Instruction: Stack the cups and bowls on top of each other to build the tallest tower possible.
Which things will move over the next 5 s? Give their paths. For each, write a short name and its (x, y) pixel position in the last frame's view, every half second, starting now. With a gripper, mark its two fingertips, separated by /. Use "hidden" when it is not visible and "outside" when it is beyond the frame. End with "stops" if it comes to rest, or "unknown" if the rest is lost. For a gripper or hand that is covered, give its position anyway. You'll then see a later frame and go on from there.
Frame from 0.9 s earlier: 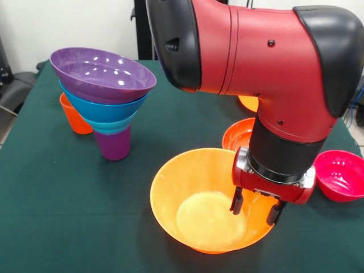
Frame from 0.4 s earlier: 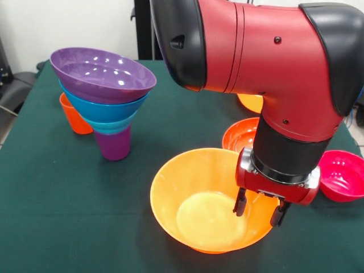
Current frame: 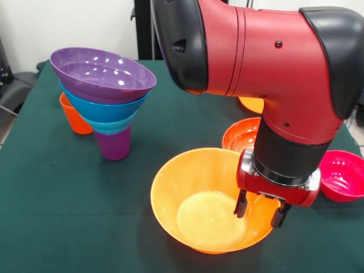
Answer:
large orange bowl: (215, 201) (219, 201) (216, 202) (216, 202) (214, 201) (210, 199) (196, 191) (183, 190) (171, 183) (157, 155) (140, 114)
gripper: (271, 226)/(244, 218) (277, 233)/(250, 224) (276, 233)/(249, 224) (274, 233)/(247, 224) (268, 242)/(242, 233) (262, 246)/(236, 237) (247, 228)/(230, 222) (231, 216)/(231, 216) (224, 209)/(224, 209) (226, 173)/(226, 173) (206, 132)/(206, 132)

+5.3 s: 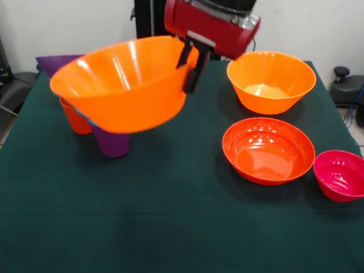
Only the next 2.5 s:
large orange bowl: (127, 84) (128, 53) (135, 45) (133, 56) (130, 62) (107, 78)
shallow purple bowl: (87, 72) (69, 65) (62, 70) stops
blue bowl: (93, 90) (79, 78) (74, 74) stops
gripper: (184, 93)/(184, 93) (178, 49)/(178, 49) (194, 52)/(194, 52) (191, 56)/(191, 56) (187, 64)/(187, 64) (169, 78)/(169, 78)

